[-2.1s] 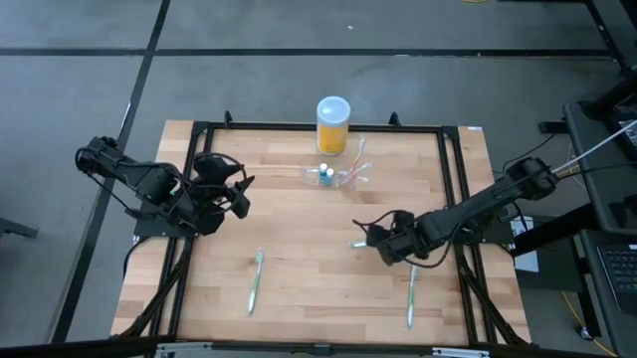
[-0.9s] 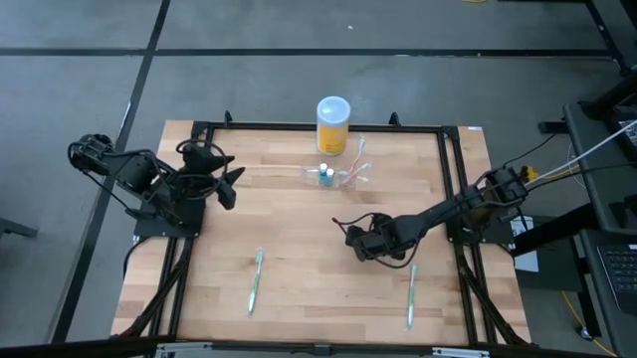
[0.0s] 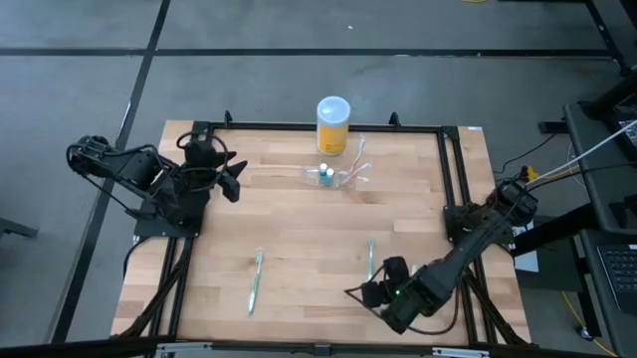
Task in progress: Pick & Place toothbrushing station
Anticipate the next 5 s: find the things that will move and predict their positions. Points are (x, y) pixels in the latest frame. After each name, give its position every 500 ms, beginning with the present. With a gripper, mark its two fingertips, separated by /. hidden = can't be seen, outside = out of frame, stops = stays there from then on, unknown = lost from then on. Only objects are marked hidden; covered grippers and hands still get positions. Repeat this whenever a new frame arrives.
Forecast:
green and white toothbrush: (370, 266) (370, 266) (370, 266) hidden (315, 211) (302, 171) (300, 167) (299, 163) (282, 149) (283, 145) (302, 151)
robot's left gripper: (236, 154)/(247, 162) (242, 154)/(252, 163) (237, 149)/(247, 158) (235, 148)/(245, 157) (260, 168)/(268, 176) (287, 162)/(295, 172) (298, 150)/(306, 159) (301, 151)/(301, 151) (278, 132)/(278, 132) (294, 133)/(294, 133) (309, 137)/(309, 137)
robot's right gripper: (378, 290)/(378, 290) (366, 262)/(379, 262) (368, 265)/(376, 266) (345, 257)/(345, 257) (318, 224)/(318, 224) (302, 165)/(302, 165) (300, 170)/(300, 170) (300, 168)/(301, 167) (296, 166)/(309, 150) (351, 184)/(365, 172) (368, 209)/(382, 199)

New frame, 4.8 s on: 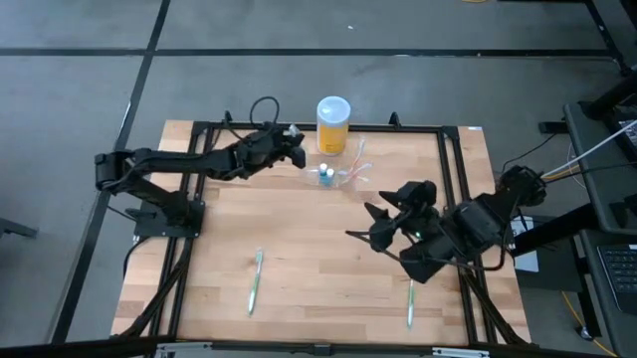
green and white toothbrush: (300, 149) (305, 155) (308, 158) (309, 159) (315, 157) stops
robot's left gripper: (303, 134)/(303, 134) (312, 142)/(312, 142) (309, 145)/(310, 145) (311, 145)/(315, 147) (308, 142)/(320, 147) (296, 143)/(309, 149) (252, 223)/(266, 228) (242, 260)/(258, 261) (245, 263)/(261, 264) (247, 262)/(261, 264) (251, 263)/(263, 265)
robot's right gripper: (365, 202)/(379, 191) (370, 213)/(383, 203) (369, 211)/(383, 201) (369, 211)/(383, 201) (369, 211)/(383, 201) (369, 211)/(383, 202) (370, 210)/(383, 201) (371, 216)/(382, 206) (371, 228)/(381, 216) stops

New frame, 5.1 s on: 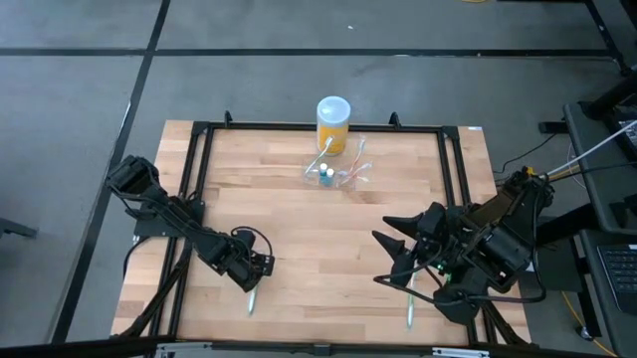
green and white toothbrush: (256, 281) (256, 281) (262, 276) (278, 239) (294, 198) (309, 159) (313, 144) (309, 151) (306, 157) stops
robot's left gripper: (251, 263)/(263, 265) (254, 269)/(266, 270) (262, 267)/(263, 267) (284, 237)/(284, 237) (311, 176)/(311, 176) (315, 124)/(315, 124) (320, 130)/(320, 130) (306, 142)/(306, 142) (308, 151)/(308, 151) (311, 153)/(311, 153) (308, 148)/(312, 152)
robot's right gripper: (373, 231)/(383, 218) (375, 232)/(385, 219) (375, 235)/(385, 220) (375, 234)/(385, 220) (375, 221)/(386, 208) (372, 207)/(383, 197) (372, 200)/(383, 192) (367, 191)/(378, 185) (362, 190)/(374, 184) stops

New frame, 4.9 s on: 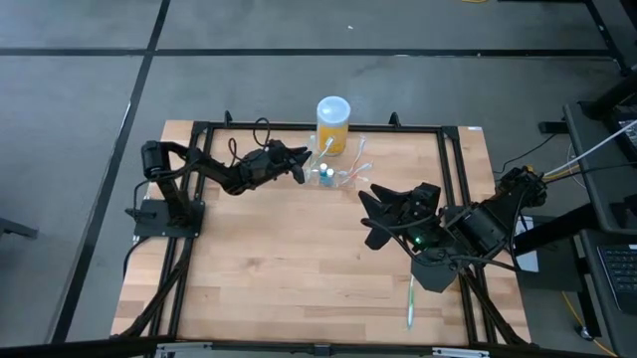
green and white toothbrush: (412, 296) (412, 296) (412, 296) (412, 296) (412, 296) (391, 281) (357, 258) (326, 236) (314, 224) (313, 223) (313, 219)
robot's left gripper: (309, 149)/(312, 152) (301, 132)/(310, 141) (277, 135)/(288, 145) (273, 162)/(281, 169) (276, 157)/(284, 164) (275, 155)/(283, 162) (257, 146)/(267, 152) (272, 183)/(278, 191) (295, 190)/(299, 202) (307, 196)/(308, 205) (307, 196)/(308, 201)
robot's right gripper: (360, 191)/(372, 185) (351, 207)/(363, 198) (383, 296)/(394, 289) (403, 297)/(416, 295) (406, 281)/(418, 279) (409, 280)/(413, 279) (372, 262)/(372, 262) (319, 226)/(319, 226) (310, 214)/(310, 214) stops

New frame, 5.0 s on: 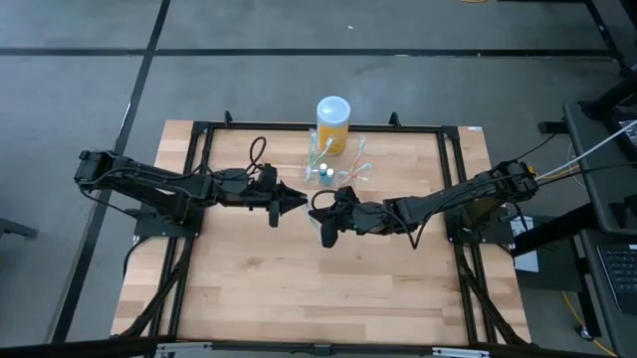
green and white toothbrush: (313, 219) (309, 226) (307, 205) (306, 176) (303, 156) stops
robot's left gripper: (307, 196)/(308, 201) (308, 193)/(308, 193) (306, 184)/(306, 184) (302, 149)/(302, 149) (297, 134)/(297, 134) (294, 133)/(294, 133) (301, 142)/(301, 142) (305, 144)/(305, 144) (297, 126)/(306, 135) (256, 105)/(260, 117) (241, 141)/(244, 153)
robot's right gripper: (310, 212)/(310, 212) (307, 211)/(307, 210) (304, 211)/(311, 203) (308, 217)/(315, 210) (314, 225)/(321, 218) (321, 232)/(329, 226) (327, 239)/(335, 233) (328, 240)/(335, 235) (328, 241)/(336, 235) (377, 206)/(385, 200) (394, 191)/(401, 185)

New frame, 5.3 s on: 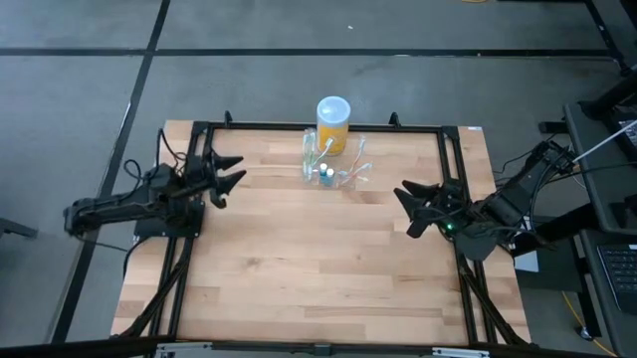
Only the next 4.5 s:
robot's left gripper: (244, 158)/(247, 170) (249, 171)/(252, 182) stops
robot's right gripper: (395, 190)/(403, 183) (404, 184)/(412, 176) (406, 189)/(414, 181) (384, 211)/(392, 200) (371, 228)/(372, 215) (388, 222)/(386, 207) (398, 233)/(394, 218) (410, 239)/(405, 224) (415, 246)/(408, 231) (412, 239)/(405, 224)

